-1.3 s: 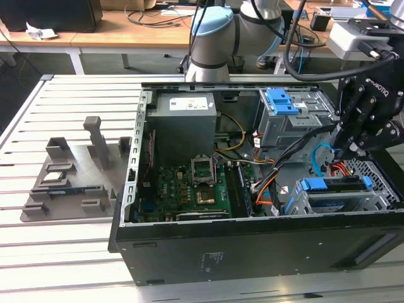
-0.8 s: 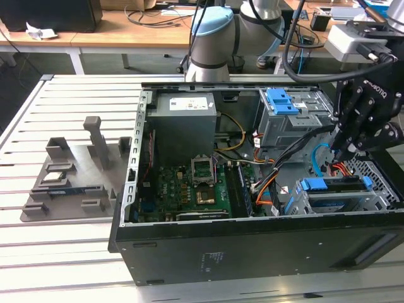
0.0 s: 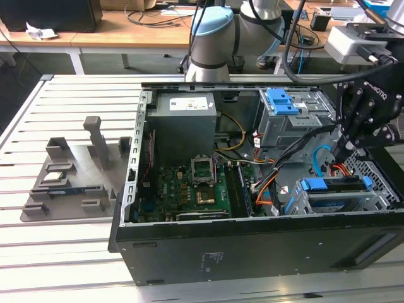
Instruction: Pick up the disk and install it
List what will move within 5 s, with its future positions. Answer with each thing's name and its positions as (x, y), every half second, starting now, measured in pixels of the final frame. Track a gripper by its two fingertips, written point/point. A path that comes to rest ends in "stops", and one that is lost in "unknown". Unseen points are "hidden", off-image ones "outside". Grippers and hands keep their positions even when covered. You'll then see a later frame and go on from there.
blue SATA cable: (318, 157) (320, 159) (322, 160) (323, 161) (324, 161) (326, 162) (325, 162) (324, 162) (323, 162) (324, 162) (326, 163)
gripper: (343, 155)/(344, 155) (348, 166)/(348, 166) (347, 172)/(347, 172) (346, 176)/(346, 176) (347, 181)/(347, 182) (345, 180)/(345, 180) (342, 176)/(342, 176) (341, 175)/(341, 175) (340, 174)/(342, 177) (341, 168)/(346, 175) (345, 158)/(350, 164)

